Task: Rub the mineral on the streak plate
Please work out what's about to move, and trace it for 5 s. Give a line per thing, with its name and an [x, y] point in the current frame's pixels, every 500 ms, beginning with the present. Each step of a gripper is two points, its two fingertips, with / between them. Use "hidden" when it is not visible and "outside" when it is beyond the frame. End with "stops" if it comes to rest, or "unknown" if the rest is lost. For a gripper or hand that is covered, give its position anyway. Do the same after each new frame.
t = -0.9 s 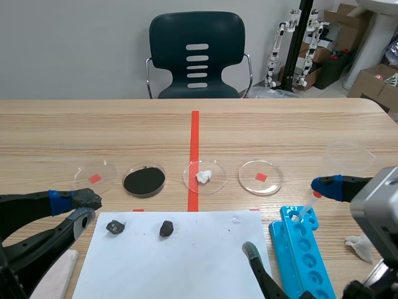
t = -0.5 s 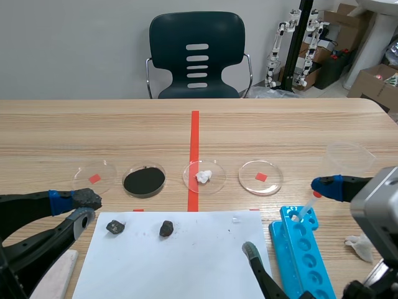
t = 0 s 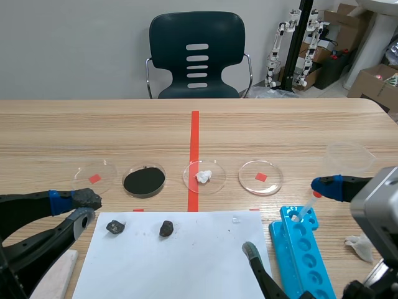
dark gray mineral: [86, 199] [85, 207] [75, 211] hidden hidden hidden hidden hidden hidden hidden hidden
robot's left gripper: [75, 200]/[81, 207] [74, 209]/[80, 215] [55, 207]/[62, 209] [40, 232]/[48, 231] [35, 261]/[43, 260] [39, 262]/[47, 260] [64, 259]/[72, 257] [31, 261]/[40, 260] [48, 261]/[57, 259] [32, 264]/[41, 262] [30, 263]/[39, 261]

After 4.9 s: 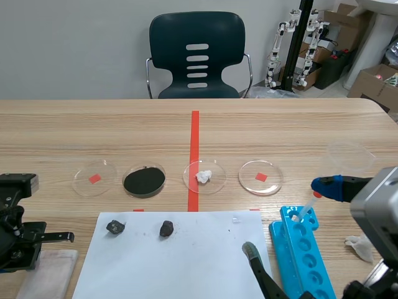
robot's left gripper: [22, 265]/[31, 263] [60, 258]/[67, 256] [20, 262]/[29, 261] [42, 262]/[50, 260] [60, 233]/[67, 232] [69, 155]/[76, 156] [101, 153]/[107, 156] [100, 172]/[106, 175] stops

